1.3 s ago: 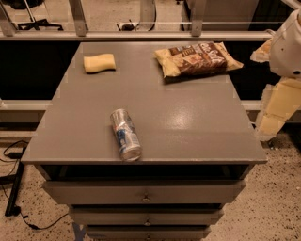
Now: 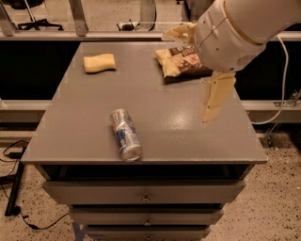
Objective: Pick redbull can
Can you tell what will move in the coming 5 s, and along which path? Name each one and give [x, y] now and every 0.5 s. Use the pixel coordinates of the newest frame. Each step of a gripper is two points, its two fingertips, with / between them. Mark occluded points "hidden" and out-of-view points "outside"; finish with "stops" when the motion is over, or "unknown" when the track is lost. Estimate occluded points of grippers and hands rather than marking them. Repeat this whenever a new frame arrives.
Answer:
silver and blue Red Bull can: [126, 135] [126, 135] [126, 135] [126, 135] [126, 135] [126, 135] [128, 137] [131, 139] [121, 130] [105, 117] [89, 104]
robot gripper: [162, 38]/[204, 124] [151, 43]/[198, 125] [120, 58]/[179, 129] [108, 84]/[175, 125] [103, 102]/[172, 126] [103, 115]/[170, 129] [108, 125]/[166, 135] [117, 123]/[152, 131] [112, 115]/[139, 124] [100, 103]/[127, 114] [87, 90]/[114, 104]

